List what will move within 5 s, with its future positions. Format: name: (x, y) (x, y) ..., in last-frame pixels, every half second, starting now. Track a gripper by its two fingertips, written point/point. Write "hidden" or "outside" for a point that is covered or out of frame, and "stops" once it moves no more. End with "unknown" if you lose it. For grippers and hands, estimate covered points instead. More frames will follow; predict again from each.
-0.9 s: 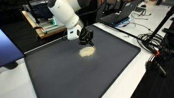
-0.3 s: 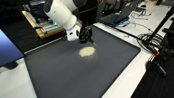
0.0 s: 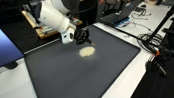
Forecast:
wooden spoon: (92, 44) (90, 45) (88, 46) (88, 47) (89, 46) (88, 46) (88, 46) (87, 46) (87, 45) (84, 43) (83, 40)
gripper: (88, 42)/(89, 41) (86, 44)/(86, 43) (84, 46)/(85, 45) (84, 46)/(85, 45) (85, 45)/(86, 44) (86, 45)/(86, 44) (85, 44)/(86, 44) (85, 44)/(86, 43) (85, 42)/(86, 42) (82, 40)/(83, 40) (81, 36)/(82, 35)

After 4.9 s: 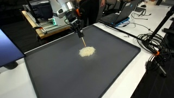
wooden spoon: (83, 40) (86, 37) (89, 36) (88, 38) (84, 40) (83, 41) (80, 42) (81, 38) (89, 26) (91, 24) (89, 25)
gripper: (81, 36)/(82, 36) (84, 33)/(85, 33) (86, 32)/(88, 31) (86, 34)/(87, 34) (82, 36)/(84, 36) (81, 38)/(82, 37) (78, 40)/(79, 39) (77, 36)/(79, 35) (87, 21)/(88, 20) (91, 18)/(92, 18) (87, 21)/(89, 21)

